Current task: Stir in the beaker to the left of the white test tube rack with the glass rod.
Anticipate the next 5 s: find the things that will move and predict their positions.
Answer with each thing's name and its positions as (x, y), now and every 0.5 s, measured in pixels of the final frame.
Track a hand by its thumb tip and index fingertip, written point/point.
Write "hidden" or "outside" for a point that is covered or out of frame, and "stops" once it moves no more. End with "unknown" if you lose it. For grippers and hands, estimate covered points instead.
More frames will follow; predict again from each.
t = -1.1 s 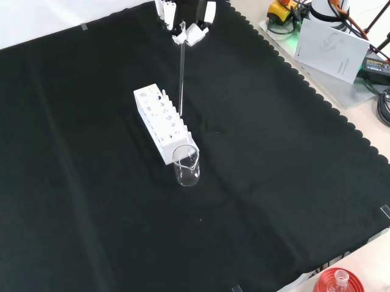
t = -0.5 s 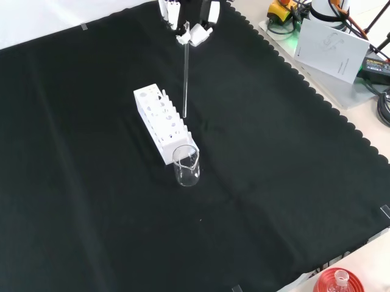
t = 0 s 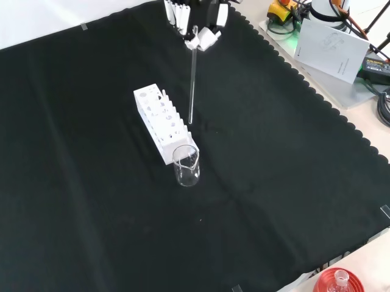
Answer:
glass rod: (193, 76) (201, 92) (202, 103) (203, 114) (189, 117) (178, 116) (176, 120) (182, 125) (187, 131) (185, 131) (180, 129)
five-fingered robot hand: (197, 44)/(190, 45) (205, 61)/(199, 63) (205, 73)/(199, 75) (206, 85)/(199, 87) (192, 89)/(185, 92) (179, 88)/(173, 90) (176, 92)/(170, 95) (183, 101)/(178, 104) (189, 109)/(183, 113) (186, 108)/(180, 112) (181, 105)/(175, 108)

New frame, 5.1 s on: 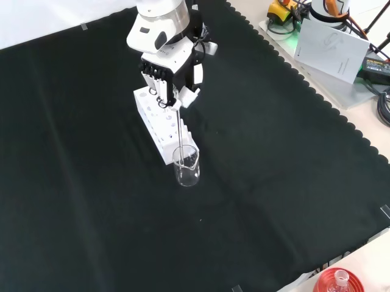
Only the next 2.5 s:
glass rod: (179, 128) (189, 135) (183, 139) (177, 140) (177, 133) (181, 130)
five-fingered robot hand: (180, 104)/(174, 108) (191, 114)/(186, 117) (185, 116)/(179, 120) (179, 117)/(173, 121) (178, 110)/(172, 114) (183, 106)/(177, 110)

